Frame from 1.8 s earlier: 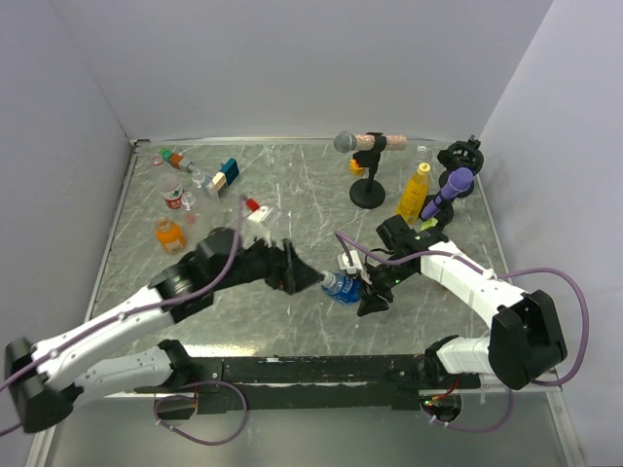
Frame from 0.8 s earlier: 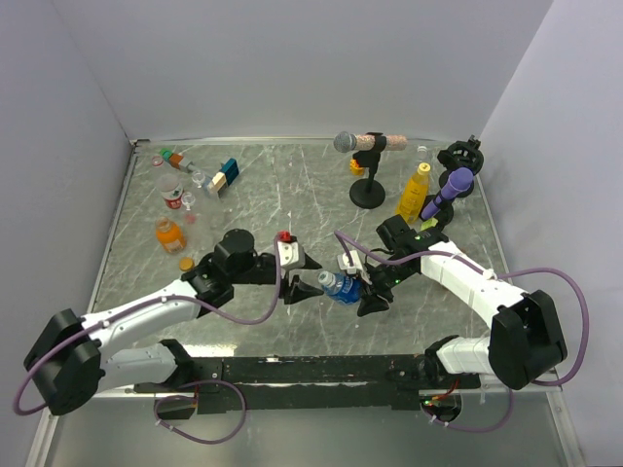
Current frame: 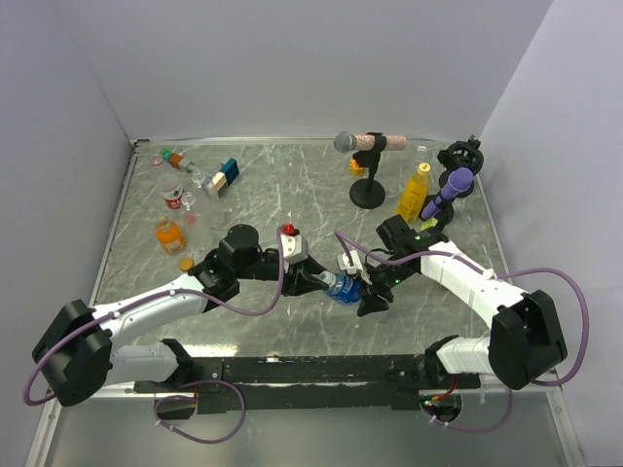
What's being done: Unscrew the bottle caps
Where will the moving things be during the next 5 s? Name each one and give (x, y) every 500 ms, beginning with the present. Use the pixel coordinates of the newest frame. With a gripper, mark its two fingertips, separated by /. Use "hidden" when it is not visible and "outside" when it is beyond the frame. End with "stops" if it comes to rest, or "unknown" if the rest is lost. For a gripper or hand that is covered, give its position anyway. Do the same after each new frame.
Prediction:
robot's left gripper: (328, 274)/(328, 286) (326, 272)/(330, 278) (322, 273)/(331, 273) (320, 272)/(329, 270) (308, 268)/(330, 266) (297, 280)/(307, 315) (319, 258)/(322, 293) (327, 266)/(327, 286) (326, 271)/(328, 280) (325, 276)/(331, 277) (321, 276)/(337, 274)

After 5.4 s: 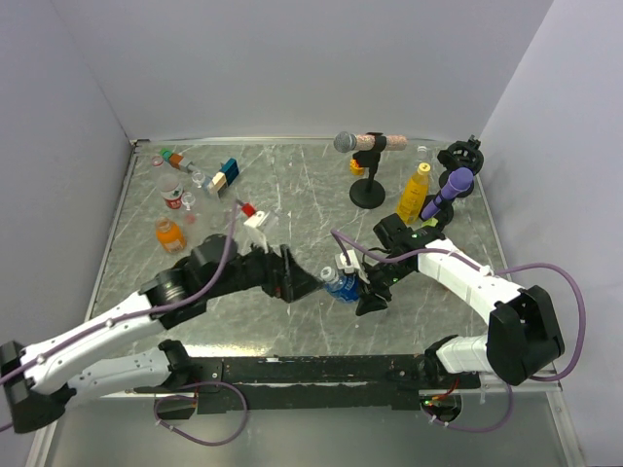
white bottle cap: (327, 273) (327, 273) (328, 273) (329, 272) (328, 272) hidden hidden hidden hidden (287, 215) (287, 215)
robot's left gripper: (301, 271)/(323, 283) (313, 268)/(321, 304) (326, 258)/(328, 286) (332, 265)/(333, 282) (331, 269)/(332, 280) (326, 271)/(331, 276) (312, 262)/(321, 262) (279, 230)/(288, 228) (285, 217)/(294, 216) (277, 214)/(298, 214) (279, 201)/(302, 210)

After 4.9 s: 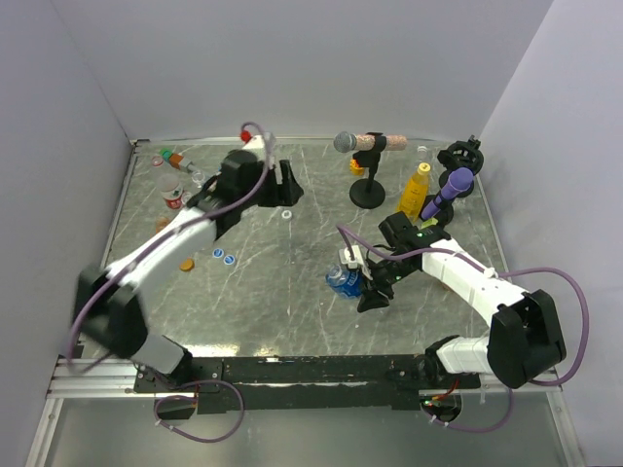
blue-labelled water bottle: (345, 281) (345, 281) (345, 281) (346, 282) (346, 282) (346, 283) (335, 273) (303, 241) (273, 205) (264, 174) (267, 171)
robot's left gripper: (277, 191)/(302, 192) (308, 265)/(315, 296) (329, 261)/(338, 290) (335, 258)/(342, 279) (338, 262)/(343, 279) (340, 270)/(342, 277) (335, 269)/(338, 278) (308, 264)/(313, 271) (267, 196)/(277, 199) (259, 162)/(269, 164) (263, 162)/(272, 163)
robot's right gripper: (358, 310)/(355, 297) (357, 312)/(354, 299) (358, 312)/(354, 300) (358, 313)/(354, 300) (358, 313)/(354, 300) (358, 313)/(355, 301) (358, 317)/(352, 291) (360, 301)/(359, 270) (362, 293)/(364, 261) stops

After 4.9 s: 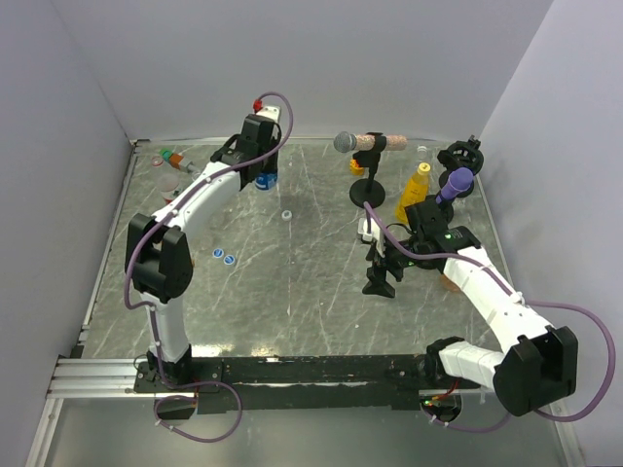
robot's left gripper: (262, 162)/(271, 163) (266, 157)/(275, 159) (267, 159)/(277, 161) (260, 160)/(285, 163) (250, 139)/(283, 142) (228, 167)/(262, 174) (235, 221)/(263, 237) (241, 234)/(267, 251) (241, 236)/(267, 254) (238, 234)/(264, 251) (235, 232)/(262, 248)
robot's right gripper: (363, 291)/(367, 259) (363, 291)/(367, 260) (363, 291)/(367, 260) (363, 291)/(367, 260) (363, 291)/(367, 260) (369, 286)/(375, 255) (393, 278)/(413, 252) (427, 278)/(456, 264) (448, 267)/(479, 271) (454, 261)/(483, 272) (449, 269)/(471, 279)

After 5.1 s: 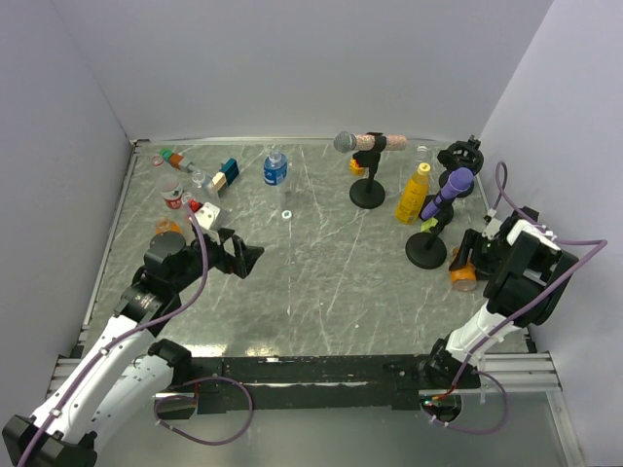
small orange juice bottle: (462, 271) (465, 274) (474, 284) (434, 288) (382, 288) (366, 286) (363, 289) stops
orange bottle cap: (458, 253) (459, 256) (463, 266) (416, 273) (361, 278) (347, 275) (344, 280) stops
robot's left gripper: (234, 232)/(262, 248) (234, 232)/(262, 248) (246, 236)/(270, 256) (267, 255)/(281, 275) (304, 283)/(316, 305) (309, 273)/(322, 295) (327, 275)/(340, 295) (335, 274)/(345, 291) (341, 279)/(346, 288) (340, 279)/(348, 282) (339, 279)/(350, 276)
robot's right gripper: (451, 269)/(471, 278) (455, 274)/(474, 280) (464, 290)/(485, 287) (427, 298)/(441, 282) (374, 301)/(376, 281) (363, 297)/(363, 278) (360, 303)/(358, 283) stops

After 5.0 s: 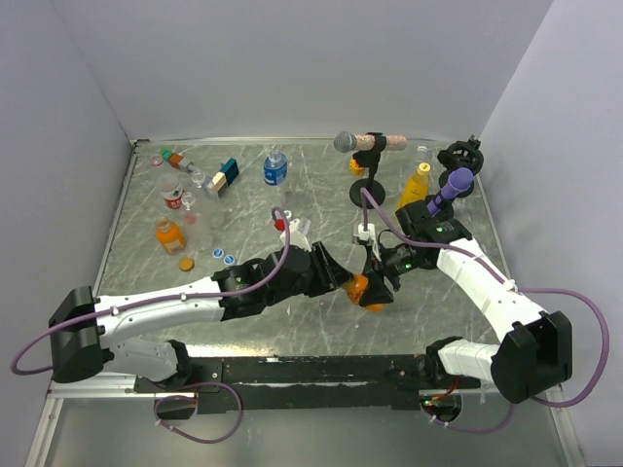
robot's left gripper: (340, 279)/(351, 275) (314, 283)/(337, 284) (308, 291)/(322, 321) (321, 283)/(330, 321) (337, 273)/(344, 308) (344, 276)/(347, 298) (347, 279)/(348, 295) (345, 282)/(347, 296) (347, 283)/(353, 289) (342, 282)/(353, 281) (312, 284)/(331, 288)

